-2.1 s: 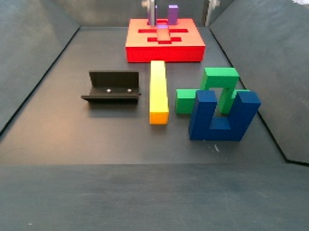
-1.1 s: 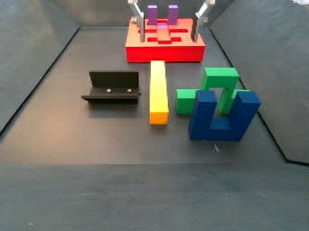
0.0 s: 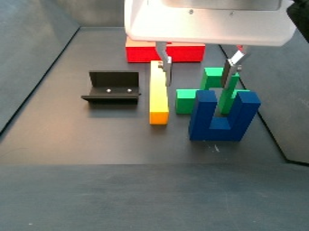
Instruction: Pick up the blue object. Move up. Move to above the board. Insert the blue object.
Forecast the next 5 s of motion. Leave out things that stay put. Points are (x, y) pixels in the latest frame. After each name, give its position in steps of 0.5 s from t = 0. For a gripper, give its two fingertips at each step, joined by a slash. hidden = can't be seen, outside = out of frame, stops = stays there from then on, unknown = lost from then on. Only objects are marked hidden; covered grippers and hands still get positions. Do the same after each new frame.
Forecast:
blue U-shaped block: (224, 116) (224, 116) (224, 116) (223, 116) (223, 116) (227, 115) (229, 111) (232, 111) (231, 80) (229, 40) (226, 1)
gripper: (168, 81)/(219, 84) (173, 90)/(222, 93) (176, 101)/(223, 103) (177, 107)/(222, 109) (190, 109)/(210, 109) (194, 108)/(214, 108) (196, 104)/(216, 104) (198, 106)/(219, 106) (202, 74)/(226, 74) outside outside

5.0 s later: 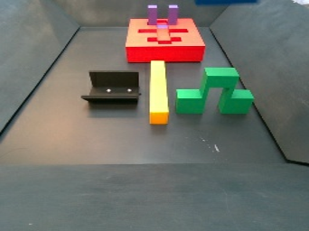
blue U-shaped block: (226, 1) hidden hidden hidden hidden (161, 9) (162, 14) (162, 17) (163, 19) (163, 21) (164, 24)
gripper: outside outside outside outside outside outside (140, 5)/(153, 5) (145, 12)/(158, 13) (146, 12)/(159, 12) (145, 12)/(158, 13) (142, 14)/(155, 15)

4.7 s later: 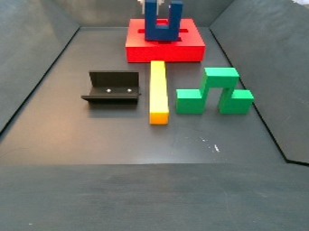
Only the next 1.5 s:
blue U-shaped block: (163, 21) (164, 26) (165, 31) (165, 35)
gripper: (142, 13)/(155, 14) (146, 15)/(159, 16) (147, 21)/(160, 22) (147, 30)/(159, 30)

